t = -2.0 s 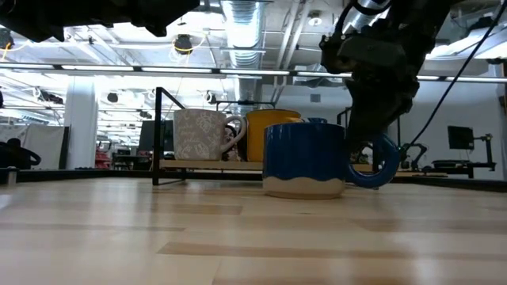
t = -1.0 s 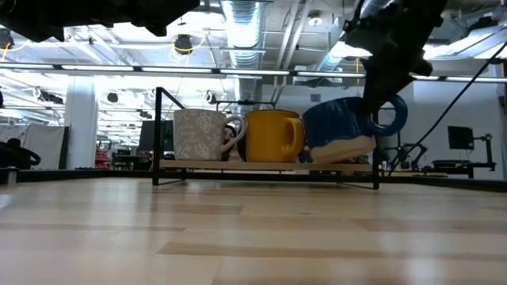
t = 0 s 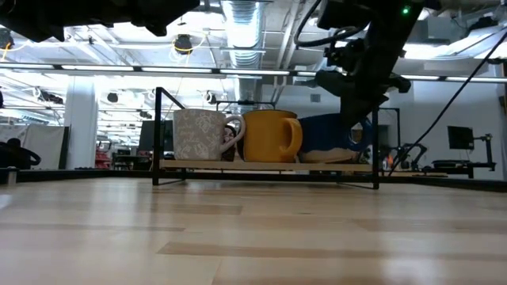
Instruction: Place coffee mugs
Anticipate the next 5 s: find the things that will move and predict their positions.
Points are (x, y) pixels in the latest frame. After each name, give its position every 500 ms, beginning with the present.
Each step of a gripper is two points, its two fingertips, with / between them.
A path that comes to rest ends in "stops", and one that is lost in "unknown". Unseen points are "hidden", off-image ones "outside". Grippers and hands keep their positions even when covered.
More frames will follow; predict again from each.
robot's left gripper: outside outside (200, 2)/outside (202, 14)/(197, 8) (191, 58)/(191, 58) (166, 80)/(166, 80) (132, 85)/(131, 85) (111, 65)/(111, 65) stops
robot's right gripper: (343, 126)/(348, 126) (338, 129)/(354, 125) (343, 83)/(356, 84) (337, 45)/(344, 55) (324, 41)/(328, 53) (323, 39)/(327, 51) (324, 39)/(327, 52) (324, 39)/(327, 51) (360, 63)/(360, 67) (377, 78)/(377, 78) (389, 88)/(389, 88)

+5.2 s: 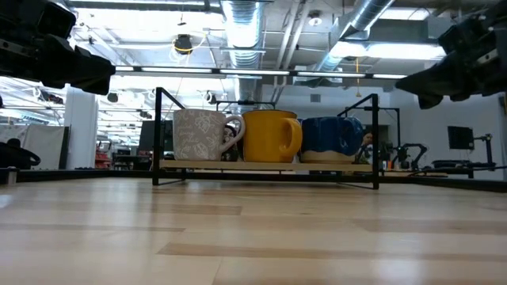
robot's right gripper: (397, 85)/(395, 87) (409, 82)/(409, 83) (407, 84)/(404, 86) (407, 55)/(404, 58) (412, 65)/(409, 68) (416, 67)/(412, 69) stops

